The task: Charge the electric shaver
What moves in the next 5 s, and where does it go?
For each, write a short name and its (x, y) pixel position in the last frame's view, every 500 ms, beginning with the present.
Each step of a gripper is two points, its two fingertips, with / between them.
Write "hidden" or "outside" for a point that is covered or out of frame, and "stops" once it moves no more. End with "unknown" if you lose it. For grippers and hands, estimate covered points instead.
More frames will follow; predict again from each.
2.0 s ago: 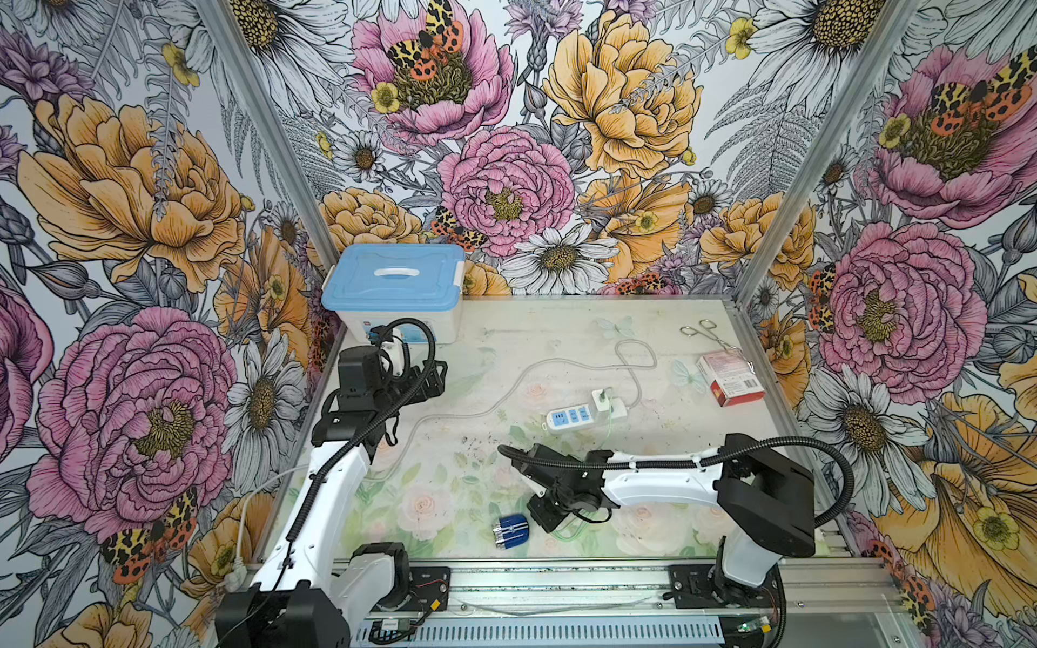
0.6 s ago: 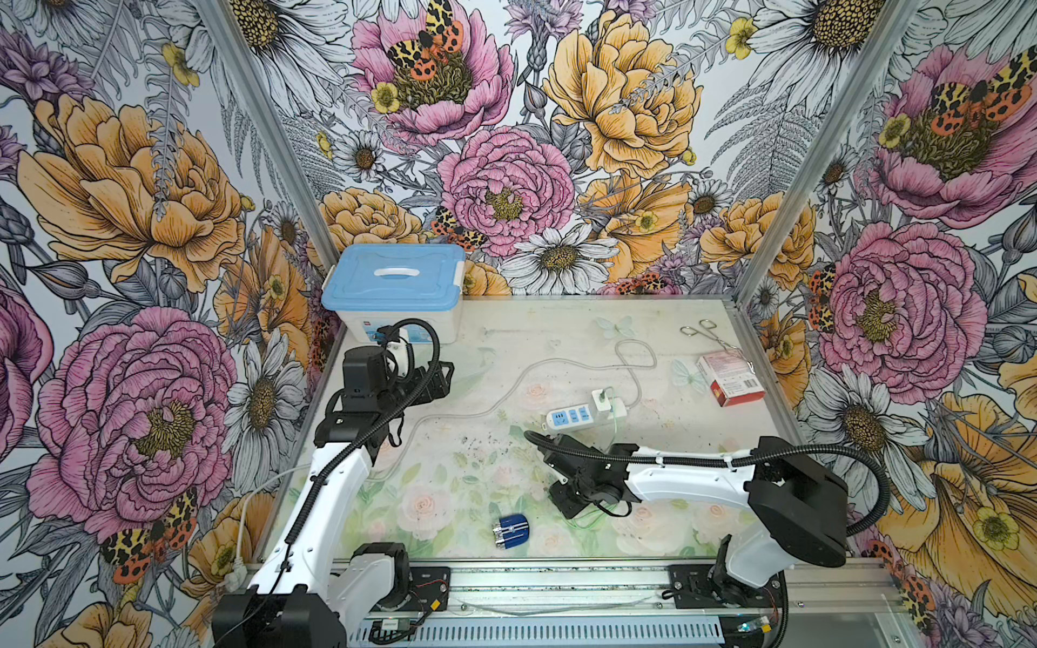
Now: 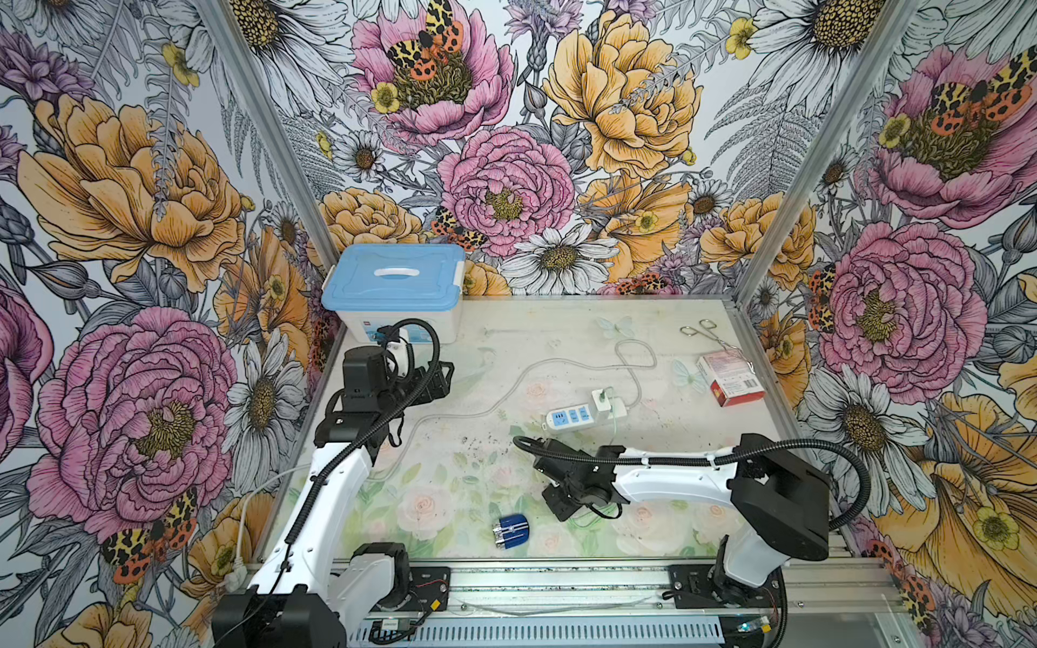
light green charging cable: (590, 475) (589, 468) (584, 457) (577, 443) stops
robot's left gripper: (416, 375)/(452, 367) (425, 382)/(460, 374) (484, 393)/(510, 386) (517, 392)/(528, 389) (524, 394)/(533, 391) (530, 395)/(536, 394) (532, 392)/(534, 392) (531, 393)/(533, 393) (539, 395)/(540, 395) stops
robot's right gripper: (554, 501)/(557, 498) (557, 488)/(559, 486) (547, 431)/(549, 430) (542, 416)/(544, 415) (539, 405)/(541, 404) (535, 403)/(537, 402) (534, 403)/(536, 401) (537, 415)/(545, 409) (544, 409)/(551, 404) (541, 409)/(544, 405) (542, 403)/(542, 403)

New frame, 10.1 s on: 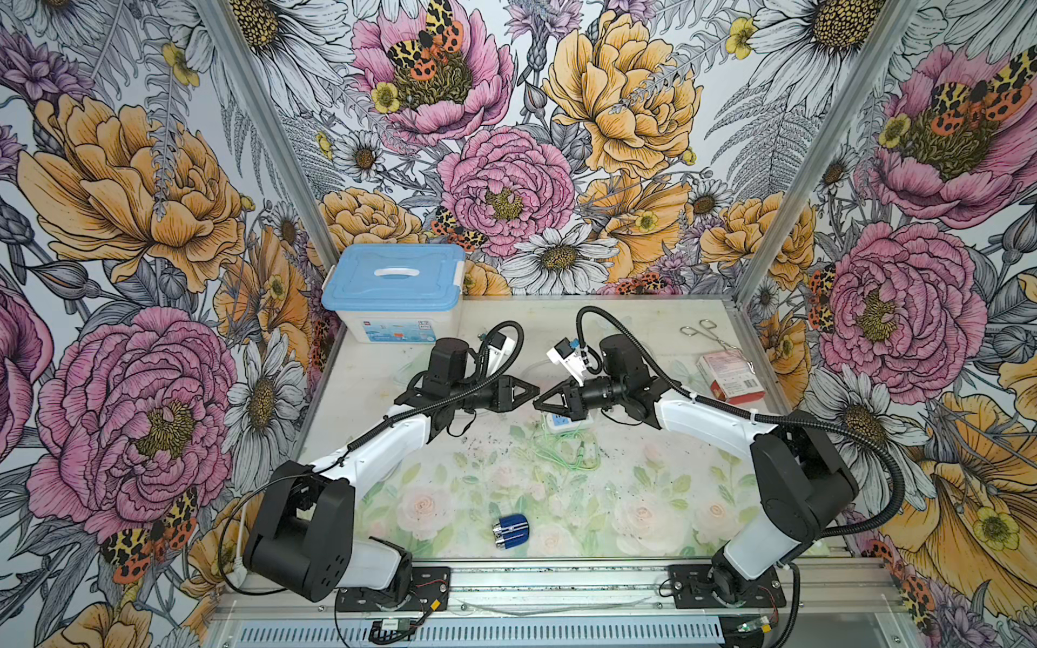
light green charging cable: (569, 442) (571, 447) (578, 452) (590, 452) stops
robot's left gripper: (531, 390)/(538, 391) (499, 388)/(521, 395) (510, 444)/(528, 477) (527, 485)/(538, 530) (509, 484)/(540, 519) (499, 508)/(532, 547) (497, 512)/(530, 550) (497, 521)/(520, 545) (504, 510)/(527, 531) (512, 502)/(542, 528) (512, 507)/(535, 526)
robot's right gripper: (535, 404)/(536, 403) (546, 415)/(547, 414) (560, 426)/(561, 425) (567, 429)/(569, 428) (568, 432)/(569, 431) (567, 436)/(568, 435) stops

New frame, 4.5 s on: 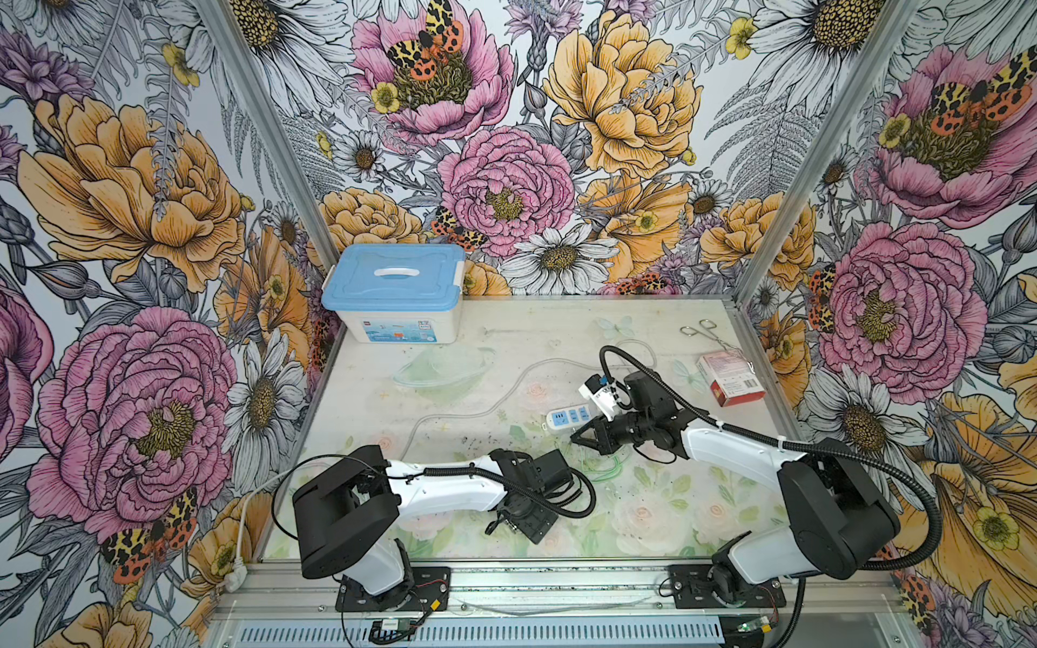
robot's left gripper: (512, 502)/(542, 528) (512, 507)/(535, 526) (514, 511)/(542, 535) (518, 516)/(538, 533) (522, 433)/(542, 452) (503, 453)/(510, 481) (515, 458)/(517, 486) (522, 454)/(523, 483) (521, 457)/(520, 486) (521, 457)/(518, 485) (527, 468)/(519, 496)
robot's right gripper: (573, 438)/(574, 437) (574, 438)/(575, 438) (575, 438)/(576, 437) (575, 438)/(576, 437) (575, 424)/(576, 423) (567, 449)/(569, 448) (550, 471)/(551, 469) (543, 476)/(544, 474) (541, 483)/(542, 481) (540, 485)/(541, 484) (543, 495)/(544, 494)

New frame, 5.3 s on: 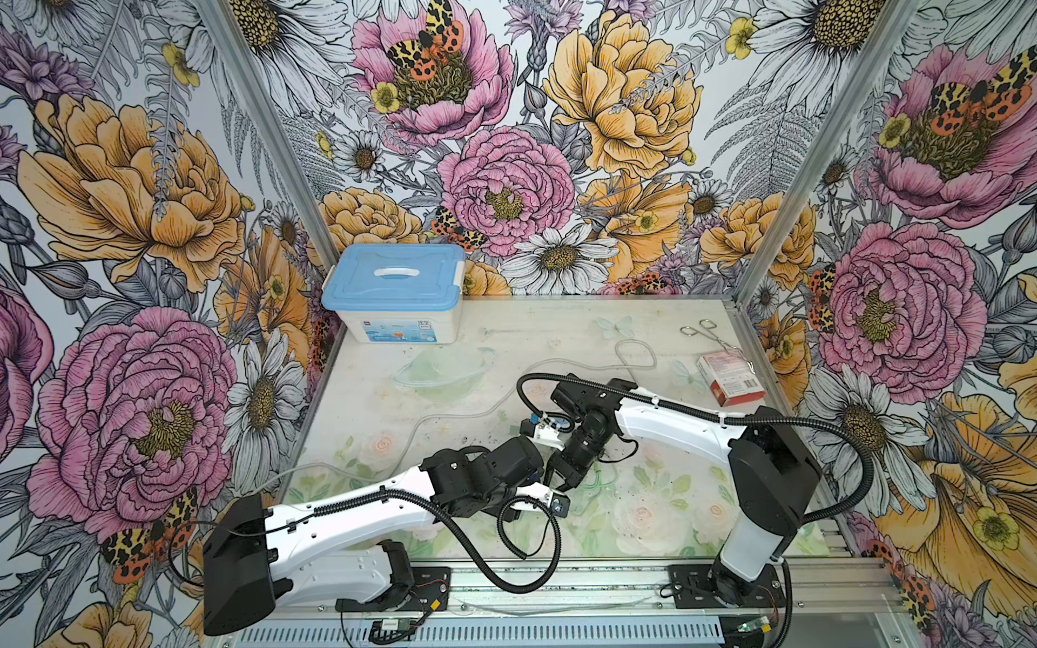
robot's left gripper: (528, 469)/(520, 498) (529, 472)/(521, 500) (531, 474)/(523, 502) (532, 475)/(526, 504) (539, 477)/(534, 506) (543, 482)/(538, 512) (544, 484)/(538, 513) (548, 487)/(543, 517) (549, 486)/(544, 516) (537, 476)/(538, 506) (534, 469)/(536, 498)
robot's right gripper: (544, 496)/(545, 495) (544, 498)/(545, 497) (546, 500)/(547, 498) (549, 499)/(550, 497) (556, 500)/(557, 498) (560, 506)/(561, 504) (560, 507)/(561, 506) (562, 511)/(563, 509) (563, 509)/(564, 507) (556, 492)/(557, 490) (574, 456)/(579, 449)

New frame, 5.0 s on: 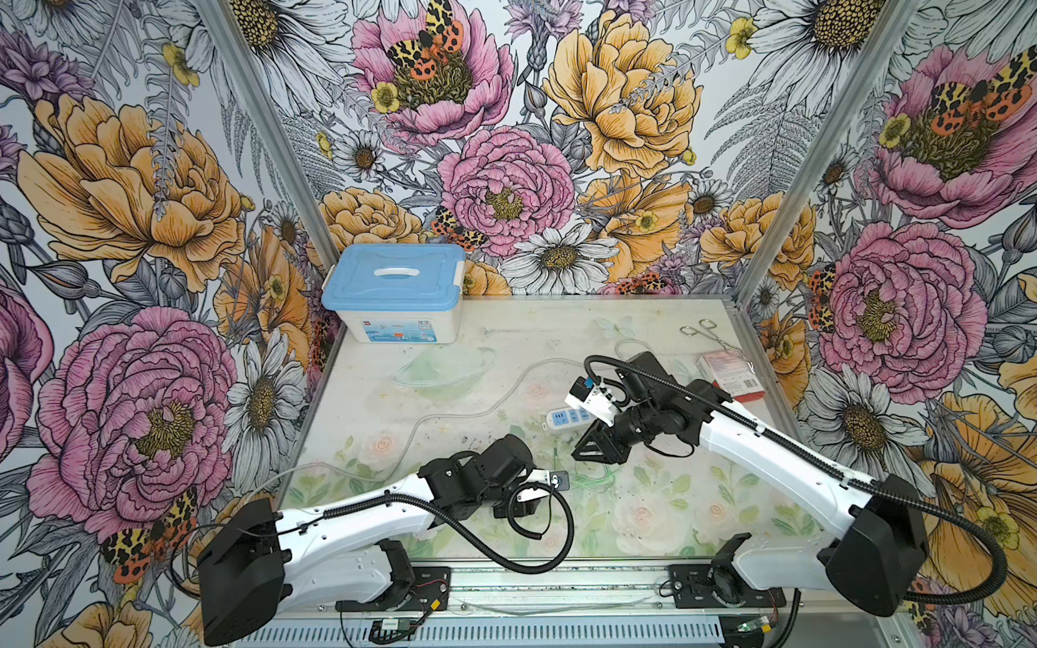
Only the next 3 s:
robot's left gripper: (534, 469)/(536, 498) (535, 469)/(535, 496) (538, 470)/(538, 496) (535, 447)/(541, 492) (411, 375)/(457, 376) (386, 389)/(429, 384) (387, 377)/(428, 372)
robot's right gripper: (574, 456)/(579, 449) (615, 410)/(627, 406) (652, 398)/(666, 398) (665, 392)/(693, 397) (693, 390)/(738, 403) (696, 382)/(740, 394) (688, 372)/(731, 382)

